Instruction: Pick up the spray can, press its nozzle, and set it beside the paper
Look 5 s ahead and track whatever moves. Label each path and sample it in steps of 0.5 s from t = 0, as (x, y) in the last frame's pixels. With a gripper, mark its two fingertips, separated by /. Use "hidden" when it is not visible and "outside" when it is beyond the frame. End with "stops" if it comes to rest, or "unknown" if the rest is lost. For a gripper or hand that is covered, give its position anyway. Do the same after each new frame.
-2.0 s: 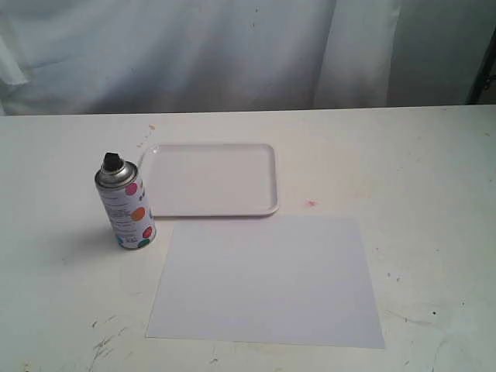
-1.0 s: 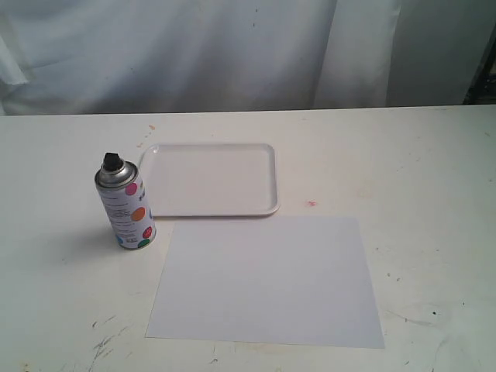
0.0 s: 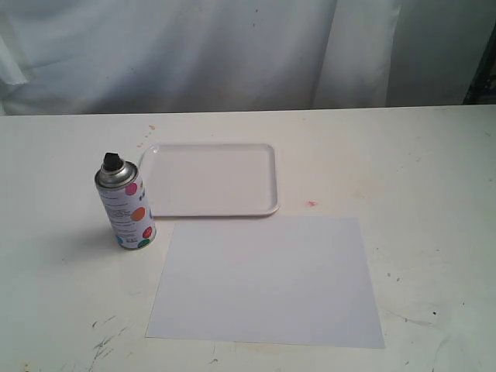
robot's left gripper: outside outside outside (2, 191)/(2, 191) (13, 230)/(13, 230) outside/(46, 233) (14, 258)/(69, 254) (9, 237)/(78, 227) (56, 212)/(118, 231) (85, 217)/(140, 240) (92, 218)/(146, 236)

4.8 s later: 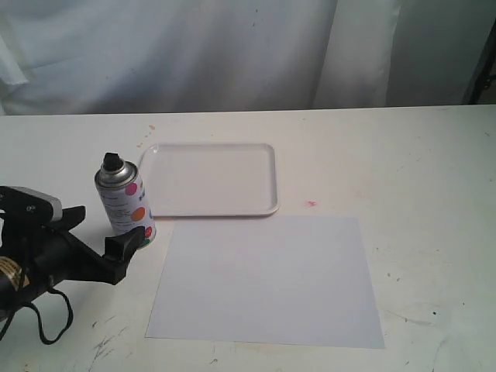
white spray can with colorful dots: (126, 205) (126, 205) (126, 205) (126, 205) (127, 205) (123, 193) (119, 181) (120, 177) (150, 182) (176, 178) (175, 194)
robot's left gripper: (87, 213)/(143, 232) (98, 200)/(152, 217) (108, 193)/(160, 210) (114, 193)/(164, 211) (123, 194)/(156, 206) (115, 183)/(150, 194) (102, 171)/(139, 184) (127, 177)/(158, 191) (146, 171)/(184, 188) (186, 179)/(222, 198) (158, 180)/(190, 211)

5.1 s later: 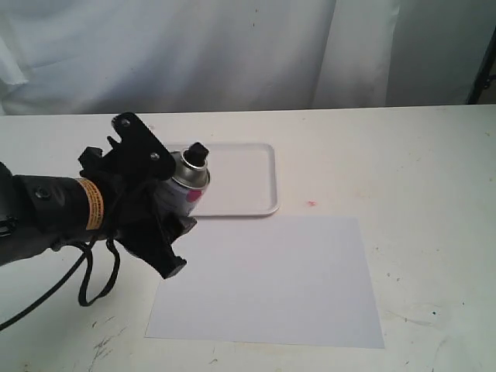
white spray can with colorful dots: (173, 202) (175, 203) (178, 205) (182, 205) (184, 204) (186, 203) (186, 202) (180, 211) (199, 214) (212, 213) (217, 213)
robot's left gripper: (162, 189)/(191, 226) (169, 188)/(193, 227) (170, 191)/(194, 230) (174, 191)/(200, 228) (176, 190)/(201, 228) (177, 190)/(203, 227) (177, 189)/(203, 226) (177, 196)/(195, 239) (200, 196)/(215, 242) (213, 191)/(225, 237) (220, 194)/(230, 238)
robot's right gripper: outside outside outside outside outside outside outside (400, 214)/(400, 214) (379, 174)/(379, 174) (334, 159)/(334, 159) (289, 191)/(289, 191)

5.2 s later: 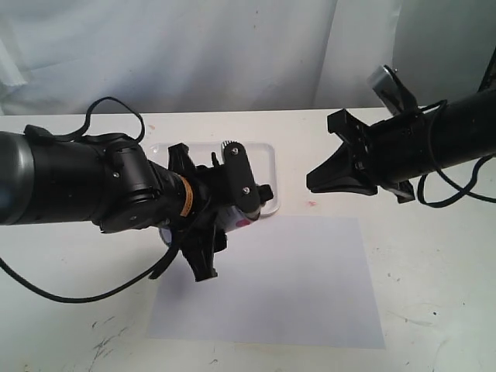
white spray can with colorful dots: (210, 215) (204, 212) (209, 216) (214, 222) (212, 224) (211, 224) (208, 224) (205, 223) (206, 207) (195, 142) (172, 96)
robot's left gripper: (212, 198)/(223, 240) (205, 196)/(218, 237) (204, 199)/(217, 240) (214, 206)/(226, 249) (212, 208)/(224, 251) (211, 209)/(223, 252) (210, 209)/(222, 252) (203, 209)/(214, 251) (211, 205)/(227, 245) (189, 130)/(222, 160) (148, 84)/(189, 99)
robot's right gripper: (279, 200)/(279, 200) (260, 209)/(260, 209) (253, 214)/(253, 214) (252, 212)/(252, 212) (239, 220)/(239, 220) (237, 221)/(237, 221) (239, 218)/(239, 218) (302, 166)/(302, 166) (403, 145)/(403, 145) (447, 100)/(447, 100) (460, 153)/(460, 153)

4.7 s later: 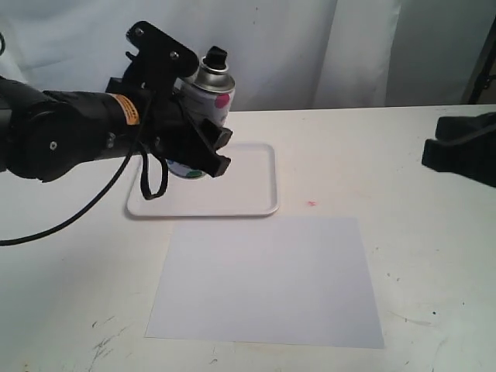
white spray can with colorful dots: (200, 118) (153, 81) (163, 93) (181, 110) (199, 127) (209, 144) (211, 151) (209, 151) stops
robot's left gripper: (191, 111)/(228, 136) (145, 79)/(186, 94) (159, 91)/(198, 103) (159, 84)/(195, 95) (198, 114)/(227, 125) (209, 141)/(235, 156) (209, 140)/(235, 155) (208, 145)/(234, 159) (206, 136)/(233, 148) (191, 136)/(235, 144) (183, 105)/(231, 116)
robot's right gripper: (410, 135)/(410, 135) outside outside (469, 152)/(469, 152) (455, 191)/(455, 191) (457, 187)/(457, 187) (458, 186)/(458, 186) (458, 185)/(458, 185) (461, 181)/(461, 181) (462, 178)/(462, 178) (463, 177)/(463, 177)

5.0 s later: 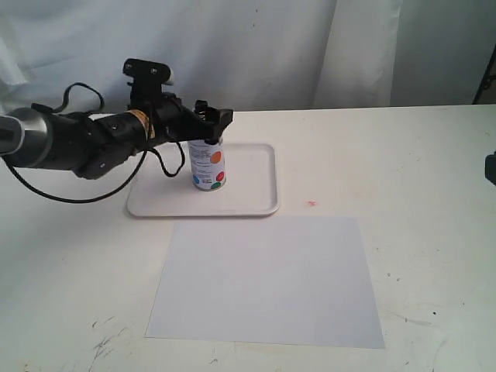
robot's left gripper: (183, 105)/(231, 116) (150, 45)/(208, 56) outside outside outside outside stops
robot's right gripper: (463, 177)/(463, 177) (463, 177)/(463, 177) (467, 170)/(467, 170) outside outside outside outside stops

